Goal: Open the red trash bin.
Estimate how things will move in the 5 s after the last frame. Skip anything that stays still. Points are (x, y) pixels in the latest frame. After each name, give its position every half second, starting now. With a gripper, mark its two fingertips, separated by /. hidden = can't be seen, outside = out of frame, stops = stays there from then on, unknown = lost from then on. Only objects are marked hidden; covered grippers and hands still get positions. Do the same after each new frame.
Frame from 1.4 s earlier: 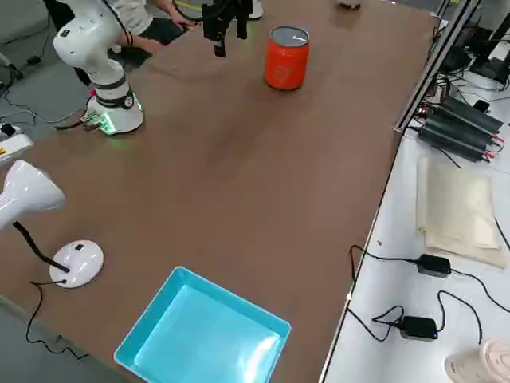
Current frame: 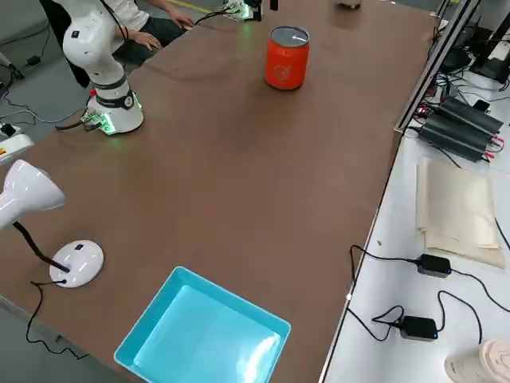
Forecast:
grey lid of red trash bin: (289, 36) (289, 36) (289, 36) (289, 36) (289, 36) (289, 36) (289, 36) (290, 37) (292, 31) (294, 23) (294, 23)
black robot gripper: (257, 20)/(274, 10) (266, 16)/(288, 12) (276, 13)/(303, 15) (281, 16)/(306, 19) (283, 24)/(303, 23) (284, 32)/(300, 27) (285, 37)/(292, 32) (285, 43)/(289, 39) (291, 36)/(295, 32) (297, 26)/(301, 23) (284, 27)/(288, 24)

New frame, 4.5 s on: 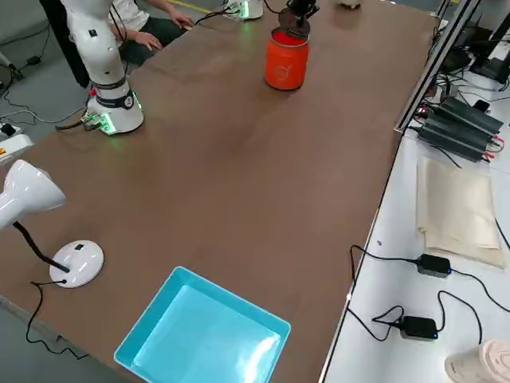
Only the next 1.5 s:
black robot gripper: (297, 26)/(301, 23) (284, 27)/(288, 24) (260, 38)/(271, 29) (229, 54)/(250, 37)

